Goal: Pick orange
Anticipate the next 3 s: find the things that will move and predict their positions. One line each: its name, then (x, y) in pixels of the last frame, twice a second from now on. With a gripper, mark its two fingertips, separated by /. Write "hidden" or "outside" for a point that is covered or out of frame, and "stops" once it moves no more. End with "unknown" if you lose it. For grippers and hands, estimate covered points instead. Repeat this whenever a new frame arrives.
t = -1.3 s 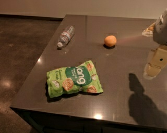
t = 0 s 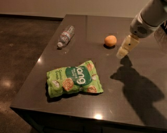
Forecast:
orange: (110, 41) (110, 41) (110, 41) (110, 41) (109, 38) (107, 34) (105, 30)
robot gripper: (118, 57)/(131, 35) (112, 52)/(124, 35) (107, 49)/(118, 36) (105, 49)/(113, 37) (104, 46)/(109, 36) (102, 42)/(106, 34) (101, 37)/(102, 32)

